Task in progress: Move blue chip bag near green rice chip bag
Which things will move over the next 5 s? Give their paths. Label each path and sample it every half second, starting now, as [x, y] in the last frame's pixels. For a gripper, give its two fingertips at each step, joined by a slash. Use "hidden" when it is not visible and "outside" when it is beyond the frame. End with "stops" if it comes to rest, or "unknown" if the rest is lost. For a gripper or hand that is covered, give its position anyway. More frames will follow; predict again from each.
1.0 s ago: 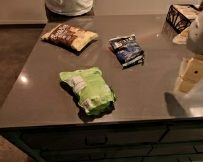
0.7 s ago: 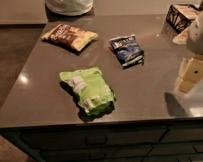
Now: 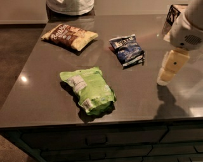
blue chip bag: [127, 51] [127, 51] [127, 51] [127, 51] [127, 51] [129, 48] [128, 47] [123, 49] [116, 53] [111, 58] [107, 63]
robot gripper: [162, 84]/[160, 77] [146, 74]/[147, 66] [137, 65]/[138, 58] [133, 62]/[136, 55] [128, 62]/[135, 53] [130, 60]/[135, 54] [132, 57]/[133, 54] [130, 54]/[131, 52] [126, 54]/[127, 52] [121, 59]/[122, 56] [117, 64]/[118, 62]

